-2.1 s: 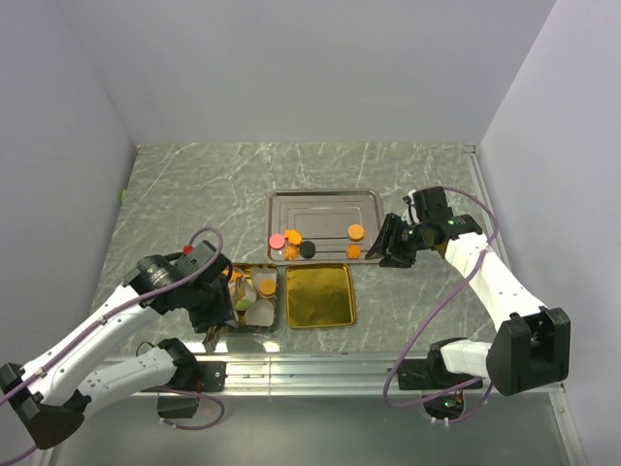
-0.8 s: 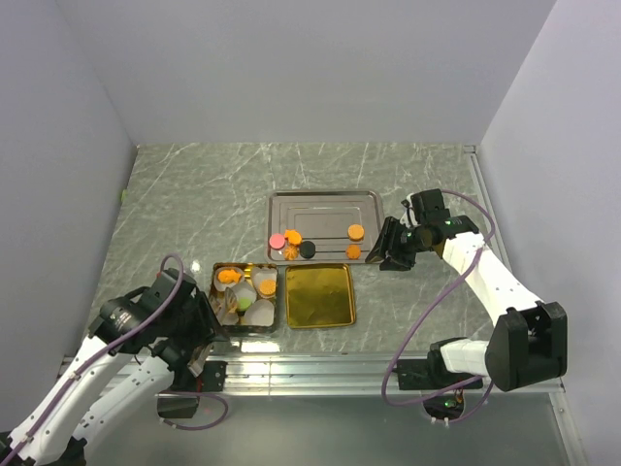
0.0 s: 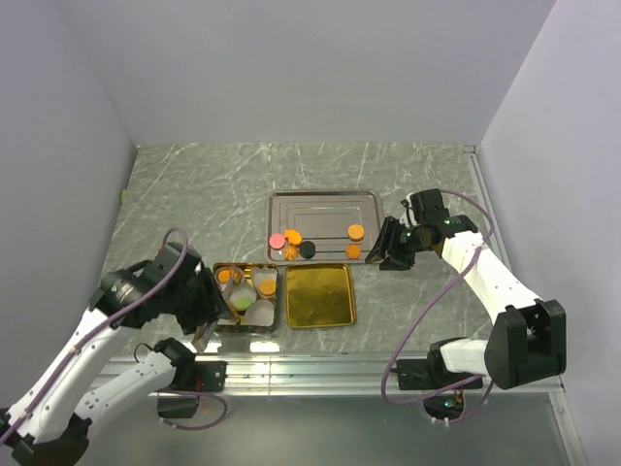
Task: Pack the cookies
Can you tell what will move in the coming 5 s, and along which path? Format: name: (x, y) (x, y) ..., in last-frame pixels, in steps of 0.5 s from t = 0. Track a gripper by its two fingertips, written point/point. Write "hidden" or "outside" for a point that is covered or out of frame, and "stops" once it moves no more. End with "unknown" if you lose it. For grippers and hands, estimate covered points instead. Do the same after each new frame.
metal tongs: (216, 316) (250, 266) (311, 242) (342, 239) (342, 250) (341, 255) (339, 249) (305, 239) (253, 284) (229, 326) (230, 333)
round orange cookie: (356, 232) (356, 232) (356, 232) hidden hidden hidden hidden (308, 206) (276, 250) (256, 294) (257, 306)
robot's left gripper: (215, 325)/(233, 315) (245, 277)/(262, 271) (321, 245)/(338, 245) (332, 252)/(349, 254) (332, 255)/(350, 260) (327, 263)/(344, 269) (327, 265)/(339, 270) (300, 239)/(313, 242) (238, 294)/(252, 294) (227, 339)/(240, 337) (227, 345)/(240, 343)
robot's right gripper: (366, 261)/(379, 267) (376, 251)/(389, 257) (390, 241)/(404, 250) (394, 244)/(408, 254) (394, 245)/(408, 256) (394, 248)/(408, 258) (394, 251)/(408, 262) (392, 251)/(406, 261) (389, 248)/(402, 258) (386, 254)/(399, 264) (386, 264)/(399, 274)

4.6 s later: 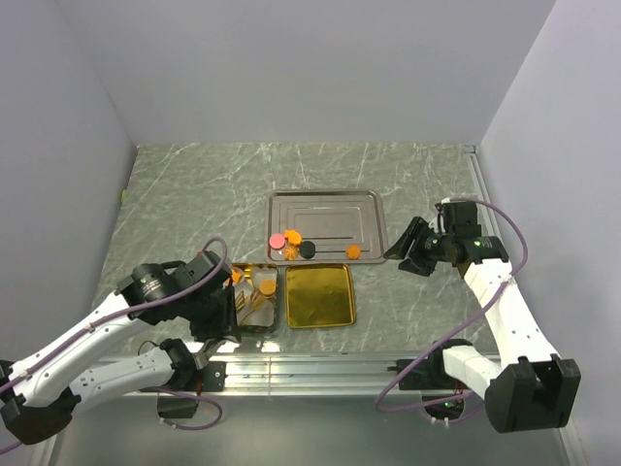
metal tongs: (229, 328) (230, 334) (235, 336) (249, 295) (243, 246) (220, 206) (223, 207) stops
round orange cookie: (256, 297) (257, 307) (260, 316) stops
robot's left gripper: (226, 341)/(240, 339) (227, 345)/(241, 343) (228, 345)/(246, 343) (239, 320)/(259, 317) (240, 255)/(260, 250) (213, 217)/(227, 211) (217, 225)/(233, 219) (219, 225)/(238, 218) (218, 222)/(241, 213) (215, 206)/(240, 196) (227, 217)/(252, 205)
robot's right gripper: (386, 255)/(399, 265) (386, 265)/(399, 275) (386, 268)/(399, 278) (386, 269)/(399, 279) (386, 267)/(399, 277) (385, 258)/(398, 268) (386, 263)/(399, 272) (387, 265)/(400, 274) (388, 267)/(401, 277) (386, 269)/(400, 279) (372, 278)/(386, 287)

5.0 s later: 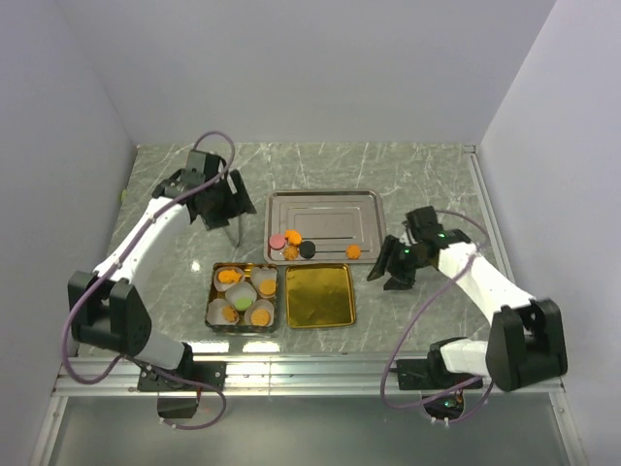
green tin lid with gold inside: (320, 295) (320, 295) (314, 291) (322, 276) (310, 245) (299, 226) (286, 214) (271, 199) (275, 202) (293, 212) (294, 204)
robot's left gripper: (228, 222)/(253, 210) (214, 253)/(240, 239) (212, 262)/(238, 248) (213, 267)/(239, 254) (243, 253)/(261, 241) (270, 229)/(279, 224) (273, 220)/(275, 220) (246, 201)/(248, 202) (250, 198)/(253, 200) (274, 211)/(277, 213) (276, 212)/(279, 215)
robot's right gripper: (368, 279)/(383, 287) (342, 280)/(357, 284) (347, 285)/(349, 286) (358, 277)/(358, 277) (350, 230)/(350, 230) (340, 224)/(340, 224) (330, 213)/(345, 220) (345, 197)/(368, 211) (306, 170)/(320, 196) (300, 164)/(312, 193) (294, 192)/(297, 199)

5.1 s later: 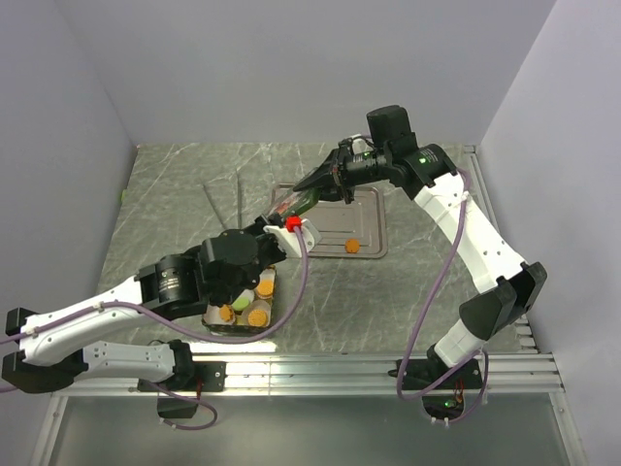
orange leaf-shaped cookie: (225, 313) (225, 313) (225, 313) (225, 313) (225, 313) (225, 313) (252, 304) (274, 283) (285, 272) (285, 272) hidden
round orange cookie: (257, 317) (257, 317) (257, 317) (257, 317) (257, 317) (257, 317) (284, 304) (305, 283) (315, 269) (315, 269) hidden
green tin lid with gold inside: (294, 203) (309, 182) (350, 158) (366, 216) (371, 230) (376, 226) (388, 223) (393, 222) (369, 212) (314, 216) (291, 240)
square cookie tin with paper cups: (240, 298) (240, 298) (240, 298) (240, 298) (240, 298) (240, 298) (264, 288) (286, 267) (296, 256) stops
silver metal tray: (326, 220) (326, 220) (326, 220) (326, 220) (326, 220) (326, 220) (326, 220) (327, 207) (330, 196) stops
robot's left gripper: (277, 214)/(279, 217) (251, 207)/(275, 233) (218, 220)/(250, 230) (206, 269)/(229, 263) (200, 271)/(216, 264) (208, 274)/(217, 270) (230, 267)/(233, 266) (258, 245)/(260, 244) (257, 238)/(272, 230) (220, 229)/(243, 210) (241, 262)/(257, 245)
robot's right gripper: (294, 193)/(295, 196) (300, 183)/(301, 184) (361, 152)/(362, 154) (375, 220)/(375, 222) (377, 229)/(378, 230) (380, 223)/(381, 224) (396, 219)/(397, 220) (400, 220)/(400, 221) (372, 206)/(373, 207) (318, 214)/(319, 214) (299, 244)/(300, 245)

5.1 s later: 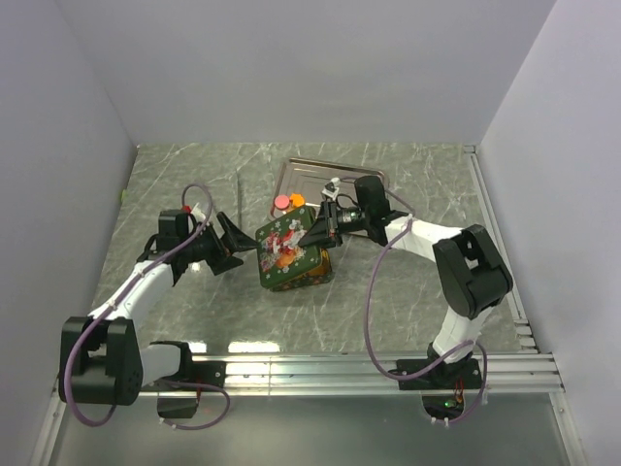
green tin lid with gold inside: (288, 248) (290, 249) (300, 248) (309, 251) (317, 251) (318, 250) (323, 250) (325, 253) (328, 253) stops
square cookie tin with paper cups: (296, 256) (298, 256) (308, 257) (319, 257) (324, 257) (326, 257) stops
robot's left gripper: (242, 261)/(258, 245) (258, 270)/(275, 256) (266, 262)/(282, 248) (275, 259)/(293, 246) (283, 267)/(301, 255) (291, 260)/(309, 249) (295, 254)/(314, 245) (297, 256)/(317, 248) (299, 256)/(318, 248) (301, 255)/(322, 248) (302, 254)/(324, 247)
robot's right gripper: (298, 244)/(299, 245) (299, 248)/(299, 249) (310, 247)/(311, 248) (324, 249)/(324, 250) (331, 251)/(331, 253) (332, 242)/(335, 248) (338, 250)/(343, 256) (343, 253)/(353, 261) (355, 247)/(369, 254) (377, 267)/(387, 273) (372, 263)/(378, 267)

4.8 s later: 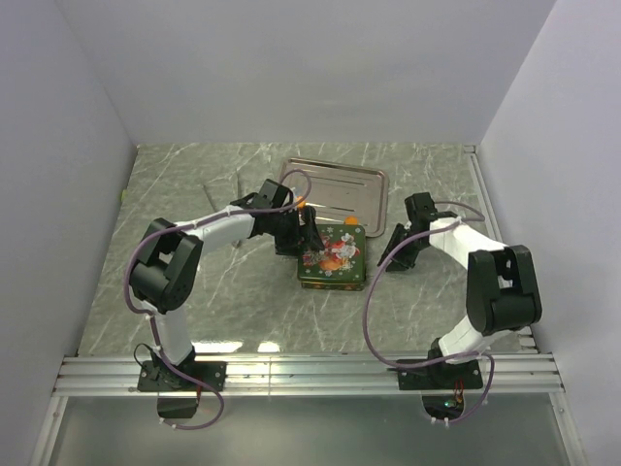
robot's left gripper: (302, 255)/(323, 248) (298, 253)/(321, 246) (298, 258)/(322, 251) (298, 258)/(322, 251) (300, 258)/(324, 251) (299, 258)/(324, 250) (291, 256)/(320, 248) (273, 229)/(304, 221) (223, 214)/(254, 208) (181, 239)/(214, 231) (169, 250)/(201, 239)
robot's right gripper: (379, 265)/(386, 269) (361, 260)/(367, 263) (387, 272)/(392, 274) (365, 235)/(365, 235) (351, 273)/(351, 273) (355, 251)/(355, 251) (359, 233)/(361, 236) (365, 239)/(371, 244) (373, 242)/(383, 247) (386, 239)/(403, 245) (387, 227)/(408, 236)

